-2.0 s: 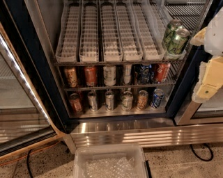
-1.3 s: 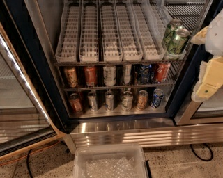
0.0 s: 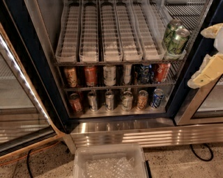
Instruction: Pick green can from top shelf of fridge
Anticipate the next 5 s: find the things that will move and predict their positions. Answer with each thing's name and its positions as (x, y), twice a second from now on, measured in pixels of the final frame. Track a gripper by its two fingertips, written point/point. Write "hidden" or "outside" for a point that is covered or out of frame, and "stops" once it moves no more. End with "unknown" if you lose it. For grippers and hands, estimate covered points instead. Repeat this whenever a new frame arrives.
gripper with yellow fingers: (189, 85)/(201, 33) (179, 90)/(197, 45) (172, 88)/(197, 51) (167, 84)/(199, 55) (166, 80)/(203, 55) (165, 79)/(204, 55) (166, 75)/(200, 56) (166, 72)/(199, 53) (163, 63)/(194, 46) (163, 57)/(193, 40) (163, 55)/(191, 39)

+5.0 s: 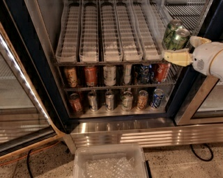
gripper with yellow fingers: (163, 55)/(191, 39) (163, 54)/(191, 39) (166, 51)/(193, 38) (167, 50)/(191, 38) (169, 49)/(188, 40) (169, 48)/(189, 39) (166, 48)/(190, 37) (166, 45)/(190, 35) (165, 43)/(189, 33) (164, 42)/(187, 33) (165, 41)/(186, 33)

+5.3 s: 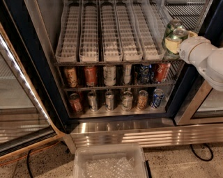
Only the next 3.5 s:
green can: (178, 41) (178, 41) (179, 40) (186, 30) (187, 27) (186, 29) (187, 39) (189, 46)
green can: (172, 33) (172, 33) (172, 33) (173, 35) (176, 38) (178, 41) stops
gripper with yellow fingers: (166, 41)/(186, 33) (166, 40)/(186, 32) (167, 39)/(187, 30) (174, 27)/(195, 18) (175, 23)/(198, 13) (173, 26)/(199, 15) (173, 37)/(201, 23) (174, 45)/(202, 29)

